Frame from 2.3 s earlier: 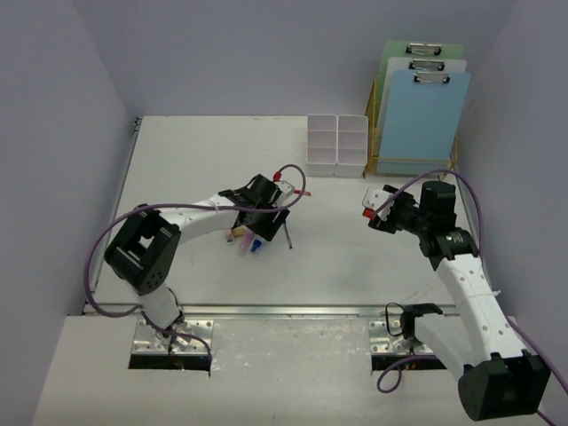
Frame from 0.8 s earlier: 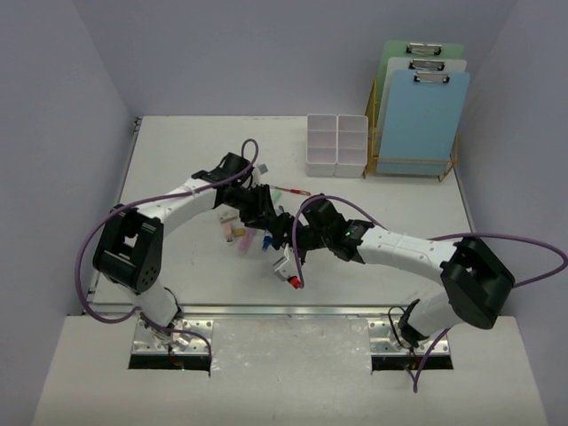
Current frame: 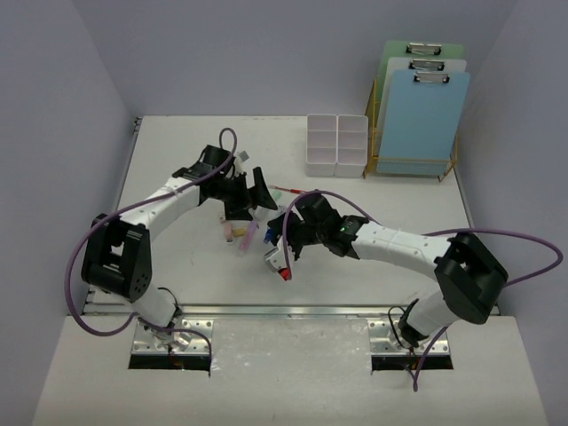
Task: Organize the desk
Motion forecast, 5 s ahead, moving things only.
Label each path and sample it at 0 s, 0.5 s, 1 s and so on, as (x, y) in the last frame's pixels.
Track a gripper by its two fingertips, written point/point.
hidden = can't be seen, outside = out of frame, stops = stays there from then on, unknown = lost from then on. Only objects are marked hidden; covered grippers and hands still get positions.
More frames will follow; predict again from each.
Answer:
small blue-capped bottle: (271, 231) hidden hidden hidden hidden hidden (352, 125) stops
robot's left gripper: (253, 217)/(275, 208) (215, 181)/(238, 174) (211, 183)/(236, 176) (212, 186)/(237, 179) (211, 186)/(236, 180) (212, 185)/(237, 182) (269, 175)/(274, 185) (295, 197)/(296, 204) (300, 197)/(300, 205) (308, 186)/(308, 197) (303, 185)/(304, 194)
robot's right gripper: (272, 233)/(268, 227) (333, 129)/(339, 124) (339, 109)/(346, 106) (348, 101)/(355, 101) (350, 105)/(357, 105) (339, 105)/(360, 104) (357, 96)/(367, 92) (370, 178)/(381, 174) (368, 186)/(378, 182) (366, 191)/(376, 187) (365, 195)/(376, 190)

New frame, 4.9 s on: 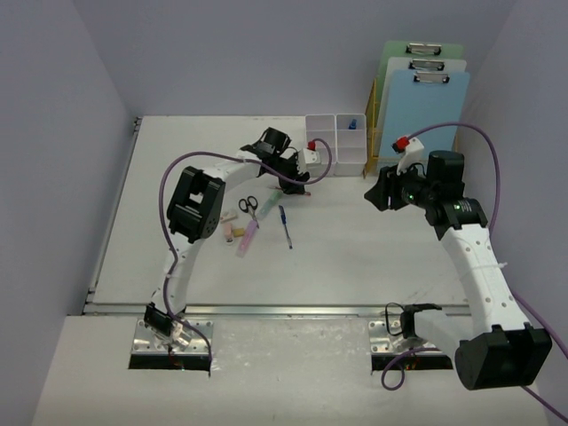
red pen: (290, 190) (288, 195) (298, 199) (304, 194) (306, 184) (305, 184) (305, 182) (313, 158) (324, 128) (328, 109) (314, 126)
green highlighter: (269, 205) (269, 206) (270, 225) (270, 232) stops
robot's left gripper: (305, 181)/(306, 190) (299, 196)/(299, 199) (309, 213)/(309, 214) (314, 173)/(315, 175) (312, 173)/(312, 174) (313, 175)/(313, 175) (310, 175)/(315, 182) (232, 142)/(255, 151) (215, 165)/(241, 176) (221, 176)/(244, 192) (260, 203)/(269, 219)
robot's right gripper: (365, 195)/(376, 190) (365, 194)/(376, 189) (364, 189)/(375, 184) (345, 181)/(362, 177) (330, 172)/(338, 171) (319, 167)/(325, 167) (316, 163)/(316, 163) (332, 102)/(333, 102) (333, 96)/(334, 95) (332, 94)/(332, 93) (321, 111)/(339, 104)

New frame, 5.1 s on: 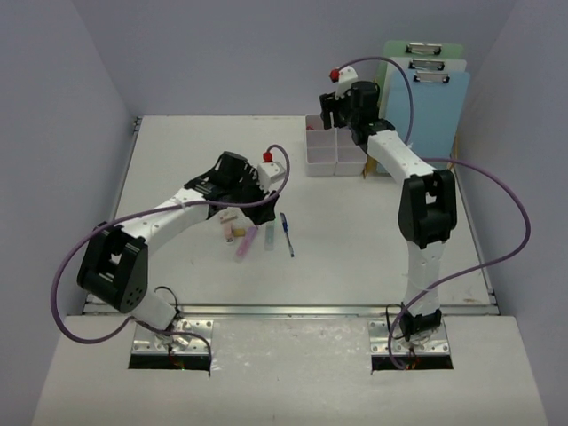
blue pen: (288, 234) (288, 234) (287, 234) (286, 234) (304, 191) (308, 185) (309, 180) (318, 139) (327, 114) (327, 99) (322, 117)
robot's left gripper: (266, 204)/(275, 217) (278, 230)/(288, 236) (283, 229)/(293, 233) (288, 231)/(288, 231) (307, 187)/(308, 187) (310, 181)/(310, 181) (307, 180)/(312, 183) (241, 159)/(267, 162) (219, 162)/(248, 170) (217, 174)/(246, 182) (211, 189)/(238, 197)
robot's right gripper: (322, 114)/(341, 107) (351, 94)/(376, 87) (357, 111)/(381, 105) (351, 119)/(373, 112) (326, 148)/(343, 146) (314, 158)/(321, 163) (310, 167)/(310, 167) (321, 119)/(321, 119) (327, 100)/(327, 100) (326, 83)/(327, 83) (317, 105)/(330, 100)

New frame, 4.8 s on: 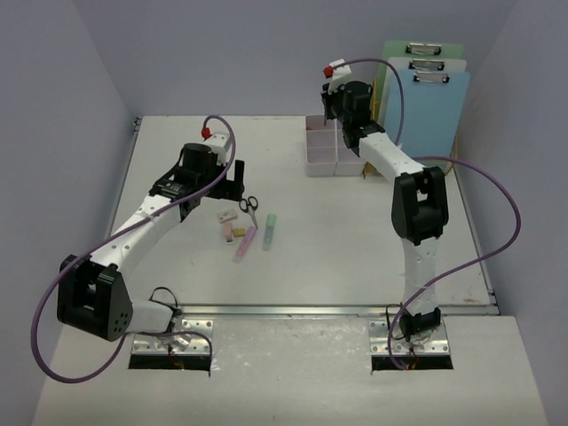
blue pen: (326, 114) (316, 124) stops
black-handled scissors: (250, 209) (250, 209) (250, 209) (250, 209) (251, 208) (252, 208) (252, 209) (255, 205) (265, 158) (291, 144) (319, 130)
robot's left gripper: (213, 181)/(241, 189) (219, 194)/(235, 198) (239, 195)/(245, 196) (242, 197)/(247, 198) (243, 197)/(247, 197) (241, 197)/(247, 198) (237, 201)/(241, 202) (244, 199)/(244, 199) (256, 143)/(256, 143) (302, 76)/(302, 76) (329, 103)/(329, 103)
robot's right gripper: (323, 97)/(325, 97) (316, 112)/(336, 104) (334, 116)/(357, 106) (331, 151)/(351, 143) (330, 152)/(350, 144) (330, 152)/(350, 144) (330, 152)/(350, 144) (331, 152)/(351, 143) (356, 142)/(385, 137) (388, 150)/(417, 155) (400, 161)/(428, 169)

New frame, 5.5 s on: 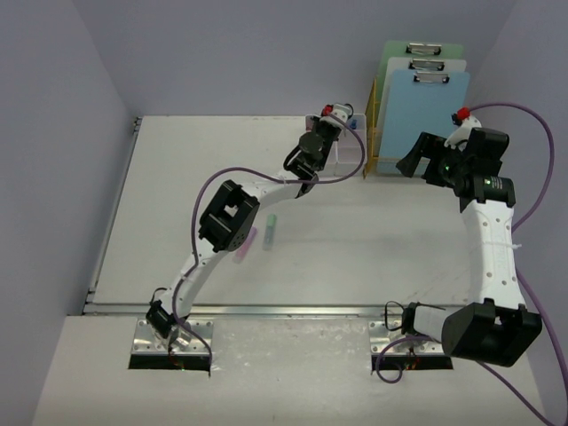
black-handled scissors: (345, 116) (348, 125) hidden hidden hidden (351, 146) (351, 146) (351, 146) hidden (351, 146) (351, 146)
green highlighter: (270, 232) (270, 232) (270, 232) (270, 232) (270, 232) (270, 232) (280, 210) (296, 176) hidden hidden hidden
robot's left gripper: (335, 104)/(335, 104) (338, 115)/(338, 115) (332, 108)/(350, 119) (234, 58)/(261, 63) (179, 173)/(204, 171) (181, 175)/(206, 171) (181, 183)/(206, 180) (188, 184)/(218, 180) (200, 187)/(228, 184) stops
robot's right gripper: (399, 164)/(427, 172) (398, 166)/(426, 173) (395, 166)/(422, 173) (346, 168)/(358, 166) (278, 214)/(291, 212) (268, 216)/(282, 216) (273, 224)/(276, 224) (292, 158)/(296, 157) (309, 112)/(313, 111) (315, 118)/(319, 117) (305, 120)/(322, 118)

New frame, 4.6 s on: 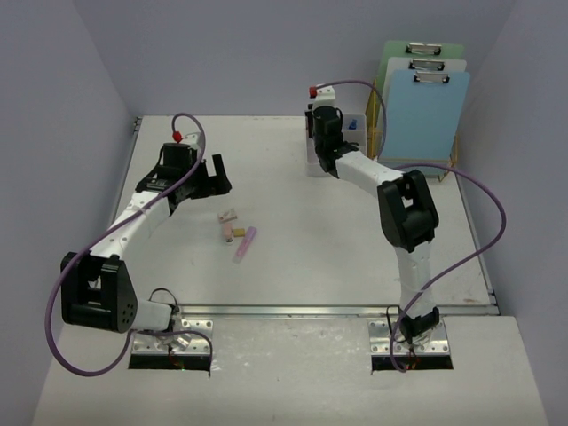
pink highlighter: (245, 244) (245, 244) (245, 244) (245, 244) (245, 244) (255, 246) (277, 236) (290, 197) (302, 162) (316, 136) hidden
robot's left gripper: (201, 189)/(229, 187) (199, 189)/(227, 187) (192, 188)/(221, 184) (184, 184)/(214, 180) (183, 185)/(213, 180) (182, 186)/(211, 181) (184, 188)/(213, 183) stops
robot's right gripper: (314, 118)/(318, 117) (304, 121)/(322, 119) (281, 149)/(297, 144) (258, 243)/(272, 241) (244, 235)/(263, 234) (255, 234)/(265, 233) (285, 228)/(289, 228) (297, 178)/(301, 177) (299, 137)/(303, 135) (324, 100)/(328, 99) (327, 105)/(331, 104)

